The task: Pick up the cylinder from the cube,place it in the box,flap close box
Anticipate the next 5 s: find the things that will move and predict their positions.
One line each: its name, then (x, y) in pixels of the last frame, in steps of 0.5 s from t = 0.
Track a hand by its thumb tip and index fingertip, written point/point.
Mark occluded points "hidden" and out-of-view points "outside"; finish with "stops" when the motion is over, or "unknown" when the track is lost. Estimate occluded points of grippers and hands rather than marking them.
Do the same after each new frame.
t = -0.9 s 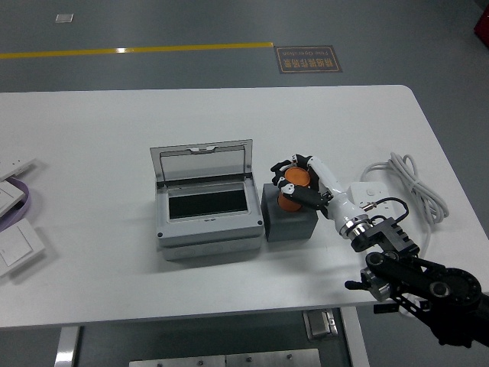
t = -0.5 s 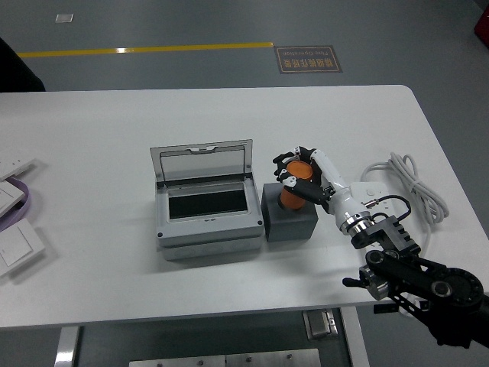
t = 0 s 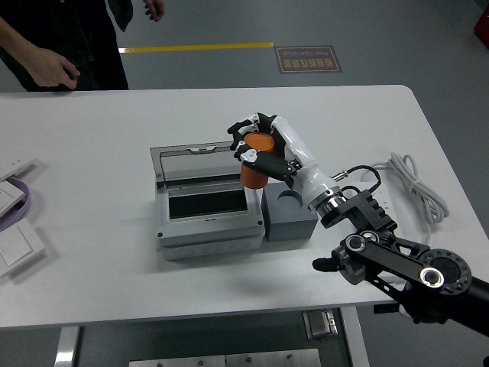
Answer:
orange cylinder: (257, 161) (211, 185) (208, 195) (204, 198) (204, 207) (199, 211) stops
grey box with transparent flap: (208, 201) (208, 201) (208, 202) (208, 202) (209, 203) (209, 203) (209, 204) (209, 207) (209, 213) stops
black and white robot hand: (236, 148) (169, 177) (173, 200) (175, 204) (172, 205) (156, 177) (193, 140) (193, 170) (194, 185) (198, 187) (243, 147)
human hand on the left: (79, 74)/(75, 87) (168, 85)/(165, 94) (179, 128)/(157, 161) (185, 145)/(157, 185) (186, 145)/(159, 184) (184, 144)/(159, 183) (186, 146)/(159, 184) (187, 147)/(158, 184) (186, 149)/(158, 187) (177, 130)/(155, 160) (53, 63)/(41, 72)
human hand on the right: (151, 18)/(157, 21) (227, 73)/(229, 76) (226, 124)/(248, 151) (229, 146)/(258, 183) (230, 147)/(260, 183) (232, 146)/(260, 182) (234, 144)/(260, 182) (235, 144)/(261, 178) (235, 147)/(265, 176) (230, 138)/(254, 158) (188, 74)/(196, 75)

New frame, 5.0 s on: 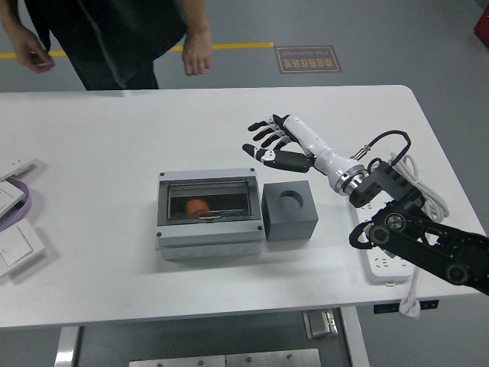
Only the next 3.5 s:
black and white robot hand: (243, 147) (331, 104) (392, 77) (421, 70) (424, 52) (417, 51) (422, 52) (428, 54)

